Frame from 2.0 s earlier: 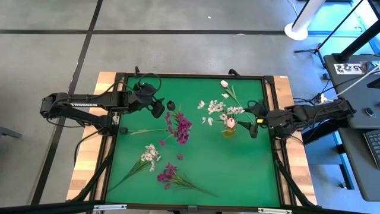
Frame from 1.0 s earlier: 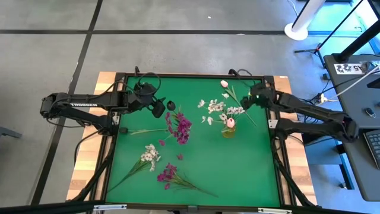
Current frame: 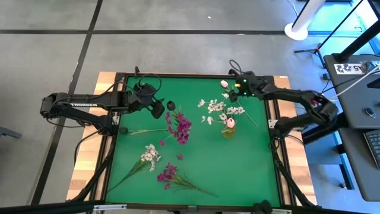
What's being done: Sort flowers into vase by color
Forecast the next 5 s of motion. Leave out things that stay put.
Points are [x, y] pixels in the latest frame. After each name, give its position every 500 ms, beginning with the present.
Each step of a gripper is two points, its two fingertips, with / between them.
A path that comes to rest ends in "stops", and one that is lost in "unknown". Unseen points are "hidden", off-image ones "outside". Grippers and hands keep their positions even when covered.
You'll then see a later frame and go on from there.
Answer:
pink tulip: [236, 100] [236, 100] [238, 96] [240, 92] [263, 91] [285, 91] [288, 93] [283, 91] [275, 89] [267, 85] [260, 88]
robot's right gripper: [229, 92]/[238, 86] [231, 97]/[238, 93] [233, 97]/[234, 96] [237, 87]/[237, 87] [258, 79]/[258, 79] [285, 89]/[285, 89] [284, 96]/[284, 96] [277, 94]/[277, 94] [269, 91]/[269, 91] [260, 85]/[260, 85] [250, 94]/[250, 94]

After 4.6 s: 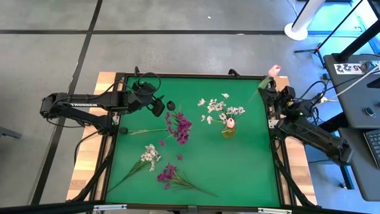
pink tulip: [265, 84] [259, 89] [254, 93] [275, 87] [253, 99] [241, 101] [234, 103] [234, 103] [243, 99] [267, 90] [280, 87]
pink tulip: [230, 125] [230, 125] [230, 125] [230, 125] [230, 125] [231, 125] [239, 128] stops
white flower sprig: [221, 112] [221, 111] [221, 111] [221, 111] [221, 111] [222, 111] [230, 107] [233, 108] stops
robot's right gripper: [259, 87]/[259, 87] [249, 94]/[249, 94] [249, 98]/[249, 98] [267, 92]/[267, 92] [248, 105]/[248, 105] [237, 103]/[237, 103] [231, 104]/[231, 104] [231, 103]/[231, 103] [240, 100]/[240, 100] [260, 94]/[260, 94] [279, 89]/[279, 89]

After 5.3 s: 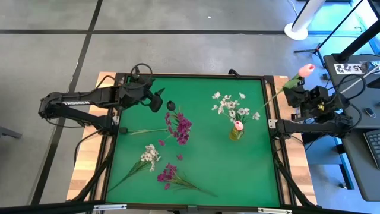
pink tulip: [288, 86] [291, 80] [267, 95] [258, 103] [257, 104] [255, 104] [257, 102] [255, 104] [249, 108] [243, 113] [241, 115]
robot's left gripper: [156, 80]/[164, 89] [162, 84]/[168, 94] [164, 88]/[169, 100] stops
robot's right gripper: [283, 88]/[283, 88] [287, 80]/[287, 80] [263, 100]/[263, 100] [254, 107]/[254, 107] [256, 105]/[256, 105] [251, 106]/[251, 106] [256, 104]/[256, 104] [251, 106]/[251, 106] [244, 109]/[244, 109] [240, 113]/[240, 112] [242, 121]/[240, 112]

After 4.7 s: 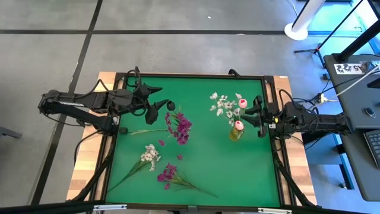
robot's left gripper: [162, 89]/[168, 100] [162, 89]/[168, 100] [162, 89]/[168, 100] [162, 89]/[168, 100] [162, 90]/[168, 101] [162, 90]/[167, 101] [161, 91]/[167, 101] [161, 91]/[167, 102] [154, 84]/[161, 95] [140, 85]/[147, 94] [140, 88]/[148, 97]
robot's right gripper: [240, 117]/[240, 113] [245, 122]/[243, 111] [254, 114]/[252, 101] [249, 102]/[249, 97] [243, 90]/[243, 89] [233, 96]/[233, 96] [234, 101]/[234, 101] [250, 100]/[250, 97] [261, 101]/[261, 92] [260, 112]/[261, 105] [252, 128]/[254, 123]

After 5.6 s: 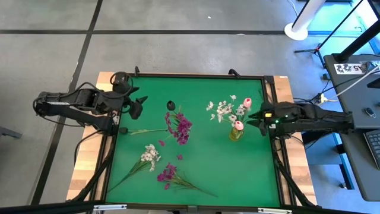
pink tulip: [243, 116] [243, 116] [243, 116] [243, 116] [243, 116] [243, 116] [243, 116] [242, 115] [241, 113] [239, 111] [235, 108]
yellow glass vase: [236, 133] [236, 133] [236, 133] [236, 133] [236, 133] [236, 133] [236, 133] [235, 132] [235, 131] [233, 129] [229, 126]
pink tulip: [238, 128] [238, 128] [238, 128] [238, 128] [238, 128] [238, 128] [238, 128] [238, 127] [237, 125] [235, 123] [230, 120]
white flower sprig: [227, 112] [227, 112] [227, 112] [227, 112] [227, 112] [227, 112] [227, 112] [227, 111] [225, 110] [224, 108] [220, 105]
robot's right gripper: [247, 123]/[249, 118] [253, 116]/[253, 111] [250, 117]/[249, 110] [249, 120]/[248, 112] [251, 126]/[251, 118] [245, 136]/[246, 129] [244, 142]/[246, 136] [241, 139]/[245, 133] [240, 136]/[244, 131] [237, 133]/[242, 129] [232, 132]/[237, 127]

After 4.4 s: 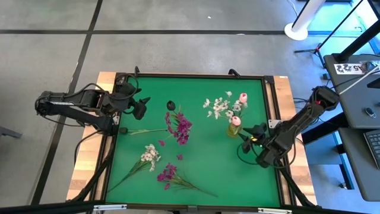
pink tulip: [239, 111] [236, 108] [233, 106] stops
yellow glass vase: [234, 130] [230, 127] [228, 125] stops
pink tulip: [236, 124] [231, 121] [229, 118] stops
white flower sprig: [224, 109] [221, 106] [218, 104] stops
black tulip: [142, 131] [142, 131] [142, 131] [142, 131] [142, 131] [142, 131] [142, 131] [142, 131] [140, 127] [142, 118] [146, 116]
robot's left gripper: [142, 90]/[150, 98] [142, 90]/[150, 98] [142, 91]/[150, 99] [141, 99]/[147, 108] [139, 122]/[143, 131] [137, 127]/[142, 136] [135, 126]/[140, 134] [136, 128]/[140, 134] [139, 130]/[140, 130] [139, 122]/[139, 122] [141, 121]/[141, 121]
robot's right gripper: [238, 134]/[243, 129] [233, 132]/[238, 127] [231, 129]/[236, 125] [232, 136]/[236, 131] [232, 135]/[236, 129] [235, 135]/[239, 128] [235, 134]/[239, 128] [235, 134]/[239, 128] [235, 134]/[239, 127] [236, 132]/[240, 125] [236, 131]/[241, 123]

